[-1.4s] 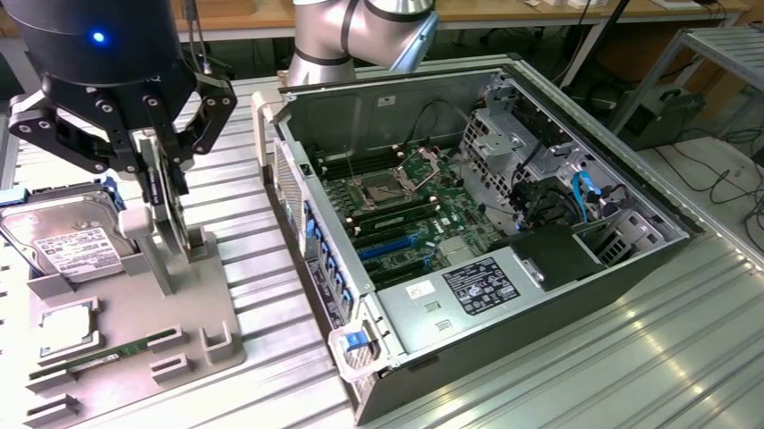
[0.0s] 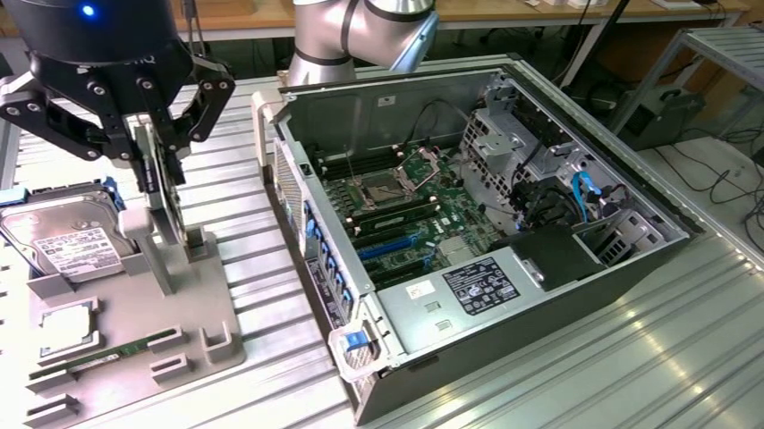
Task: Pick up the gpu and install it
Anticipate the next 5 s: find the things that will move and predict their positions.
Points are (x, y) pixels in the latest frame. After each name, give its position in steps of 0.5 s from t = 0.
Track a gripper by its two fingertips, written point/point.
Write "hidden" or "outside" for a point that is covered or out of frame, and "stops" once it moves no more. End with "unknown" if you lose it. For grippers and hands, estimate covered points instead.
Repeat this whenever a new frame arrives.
graphics card with fan: (161, 182) (157, 172) (152, 162) (148, 152) (144, 139) (141, 128) (139, 122) (139, 120) (141, 119) (145, 118) (148, 118)
gripper: (175, 178)/(151, 183) (172, 170)/(148, 174) (169, 161)/(144, 166) (167, 155)/(142, 160) (162, 140)/(135, 145) (160, 133)/(133, 138) (157, 124)/(129, 128) (157, 123)/(129, 128) (158, 123)/(130, 128) (163, 123)/(136, 127) (167, 123)/(139, 127)

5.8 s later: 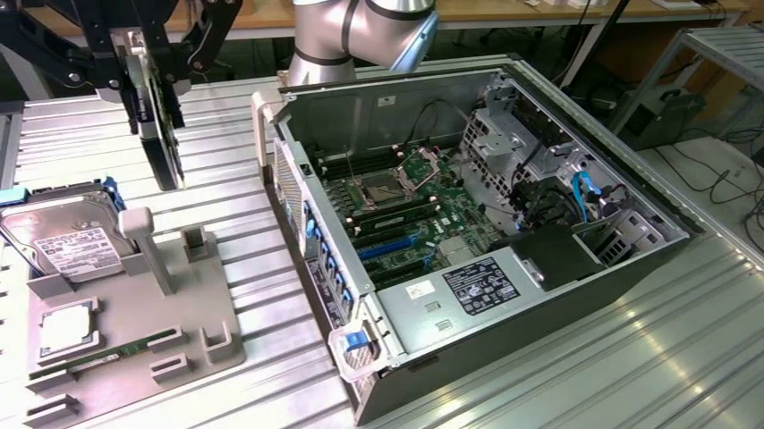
graphics card with fan: (154, 117) (157, 116) (161, 116) (164, 116) (167, 116) (171, 116) (204, 113) (257, 110) (271, 109) (284, 107) (298, 106)
gripper: (174, 122)/(147, 127) (178, 122)/(151, 127) (180, 122)/(153, 127) (182, 122)/(155, 127) (186, 122)/(159, 127) (190, 122)/(163, 126) (216, 119)/(191, 123) (265, 115)/(243, 120) (294, 112)/(274, 118) (301, 112)/(281, 117) (307, 111)/(287, 116)

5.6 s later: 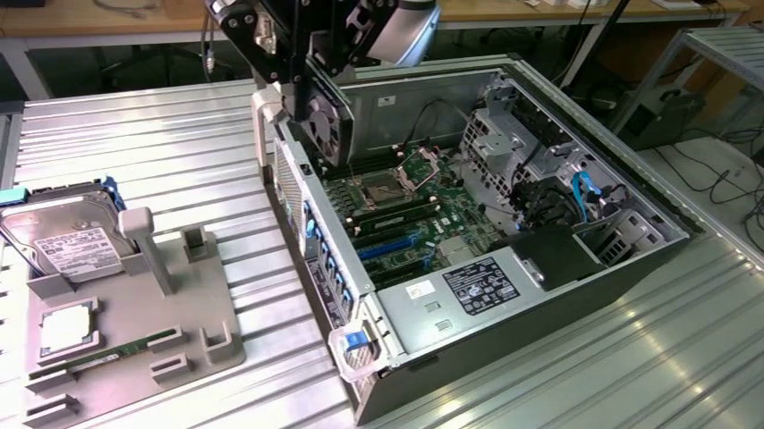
graphics card with fan: (315, 105) (323, 103) (331, 102) (337, 102) (344, 101) (350, 101) (355, 100) (359, 100) (363, 99) (366, 99) (372, 99)
gripper: (318, 110)/(299, 115) (324, 109)/(305, 115) (331, 109)/(312, 114) (337, 108)/(318, 113) (342, 108)/(324, 113) (348, 107)/(331, 112) (353, 107)/(335, 112) (357, 107)/(340, 111) (360, 106)/(343, 111) (364, 106)/(347, 111) (370, 105)/(353, 110)

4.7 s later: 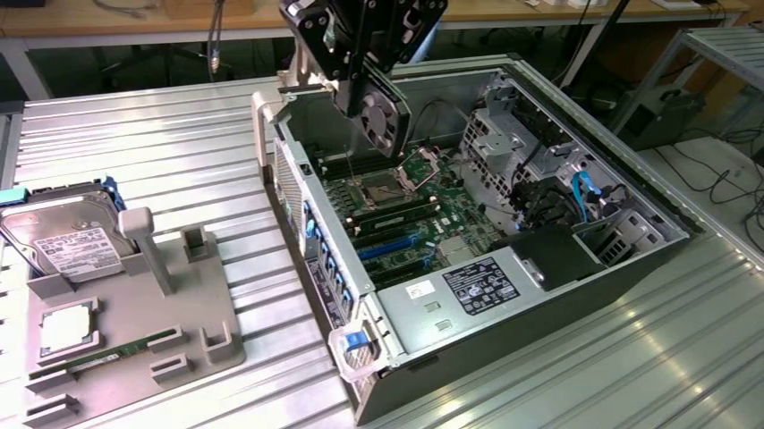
graphics card with fan: (368, 99) (374, 99) (377, 98) (382, 98) (388, 97) (396, 97) (403, 97) (408, 97) (412, 97) (416, 98) (419, 98)
gripper: (366, 105)/(349, 110) (371, 105)/(355, 110) (374, 104)/(357, 110) (377, 104)/(361, 109) (385, 104)/(369, 109) (392, 103)/(377, 108) (398, 102)/(382, 107) (403, 103)/(388, 108) (406, 104)/(391, 109) (411, 105)/(396, 109) (415, 105)/(399, 109)

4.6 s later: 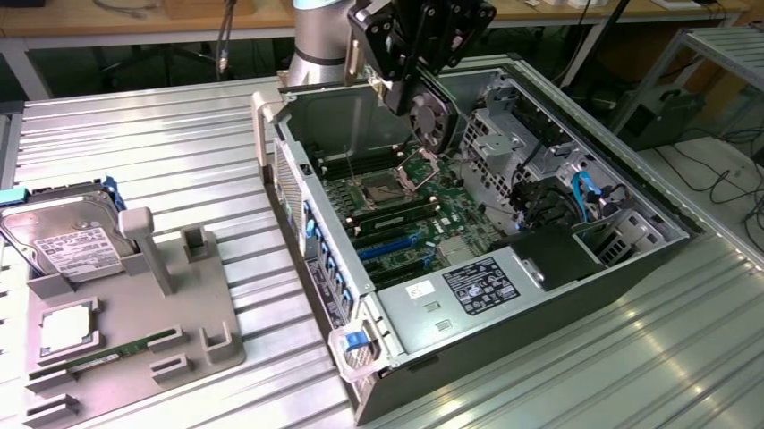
graphics card with fan: (417, 98) (420, 98) (424, 98) (427, 98) (432, 98) (435, 97) (438, 96) (441, 95) (444, 94) (448, 94) (451, 93)
gripper: (412, 105)/(397, 109) (415, 105)/(400, 109) (419, 105)/(404, 109) (424, 104)/(409, 108) (428, 104)/(413, 107) (431, 104)/(417, 108) (434, 104)/(420, 108) (438, 103)/(423, 107) (442, 103)/(428, 107) (446, 103)/(432, 107) (450, 103)/(436, 107)

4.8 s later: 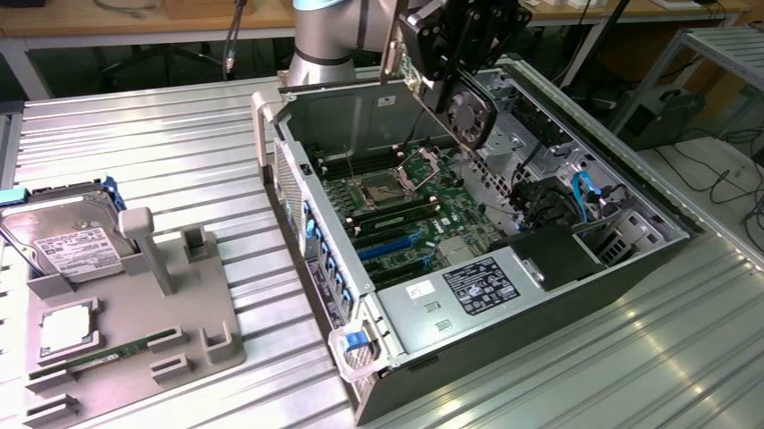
graphics card with fan: (450, 93) (453, 93) (458, 94) (463, 94) (469, 94) (470, 94) (469, 94) stops
gripper: (449, 103)/(435, 107) (452, 104)/(438, 107) (456, 105)/(442, 108) (463, 105)/(449, 108) (470, 105)/(456, 107) stops

